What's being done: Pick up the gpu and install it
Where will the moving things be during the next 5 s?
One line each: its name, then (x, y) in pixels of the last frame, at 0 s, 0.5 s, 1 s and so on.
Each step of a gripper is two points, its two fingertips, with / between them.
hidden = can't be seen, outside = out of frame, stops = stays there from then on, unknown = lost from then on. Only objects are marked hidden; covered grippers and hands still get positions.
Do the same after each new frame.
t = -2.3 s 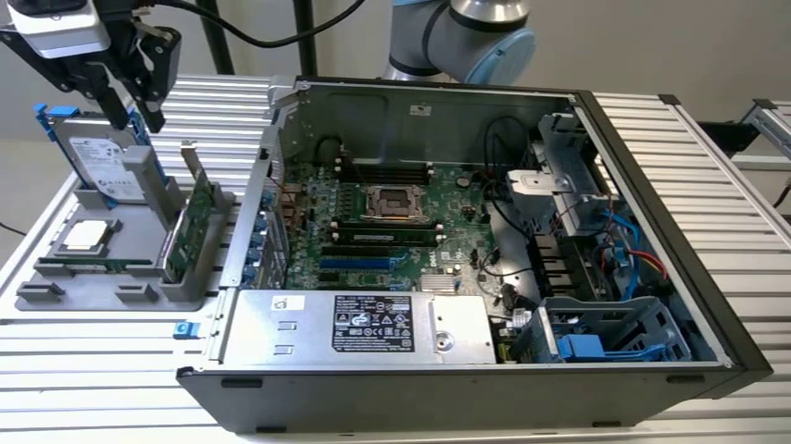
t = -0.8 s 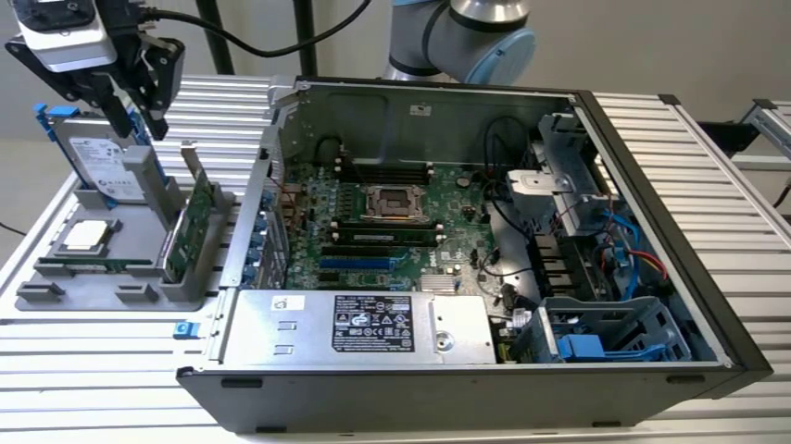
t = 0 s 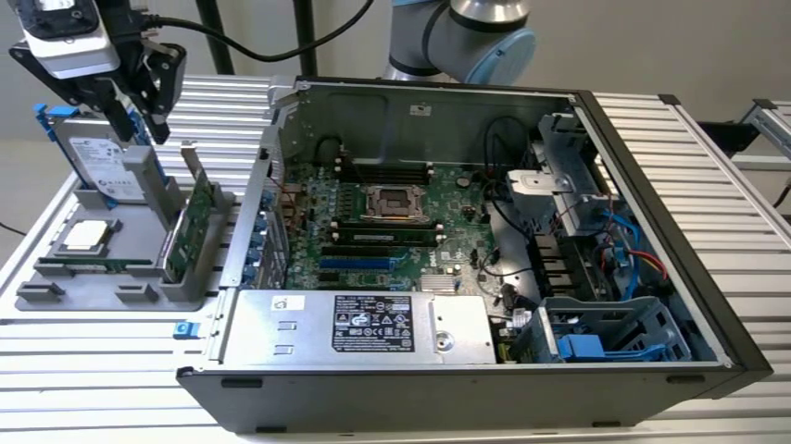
gripper: (182, 132)/(95, 126) (183, 134)/(96, 129) (184, 137)/(98, 131) (185, 139)/(99, 134) (186, 141)/(100, 136) (187, 144)/(102, 139) (187, 147)/(103, 141) (189, 150)/(105, 145) (190, 153)/(107, 148) (191, 157)/(109, 152) (193, 160)/(111, 155)

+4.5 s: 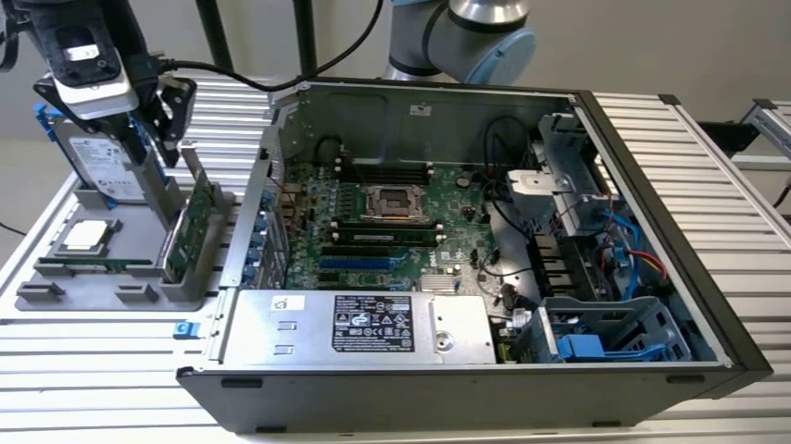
gripper: (191, 157)/(109, 152) (193, 160)/(111, 155) (194, 163)/(113, 158) (195, 167)/(114, 162) (196, 170)/(116, 165) (197, 173)/(117, 168) (197, 176)/(119, 171) (198, 179)/(120, 174) (199, 182)/(122, 177) (200, 186)/(123, 181) (201, 189)/(125, 184)

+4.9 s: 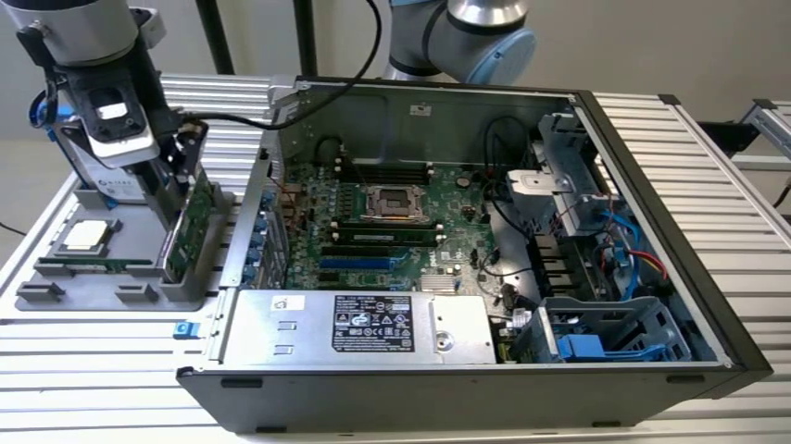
gripper: (201, 188)/(124, 183) (202, 192)/(126, 186) (203, 195)/(127, 190) (204, 198)/(129, 192) (205, 200)/(130, 195) (206, 203)/(132, 197) (208, 205)/(134, 200) (209, 209)/(136, 204) (210, 212)/(137, 207) (211, 216)/(139, 211) (212, 219)/(140, 213)

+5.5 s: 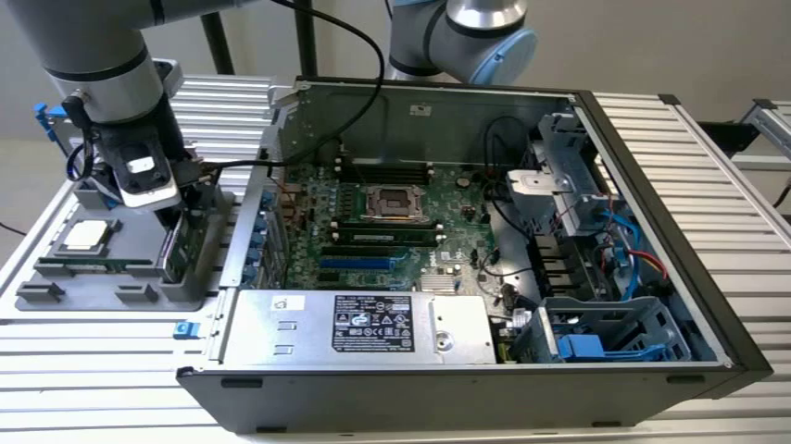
gripper: (212, 221)/(141, 216) (212, 223)/(141, 218) (211, 224)/(139, 219) (211, 224)/(139, 219) (211, 224)/(140, 220) (211, 225)/(140, 220) (211, 225)/(140, 220) (208, 225)/(145, 221) (179, 229)/(179, 229) stops

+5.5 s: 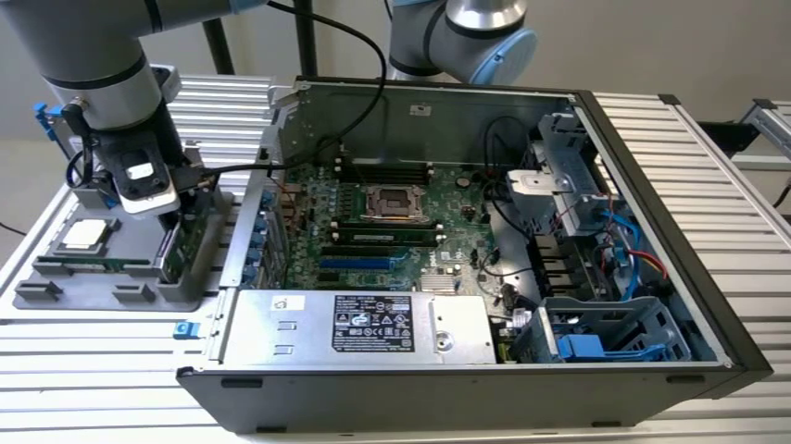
green graphics card: (188, 223) (187, 222) (187, 222) (187, 221) (186, 219) (184, 217) (183, 214) (182, 212) stops

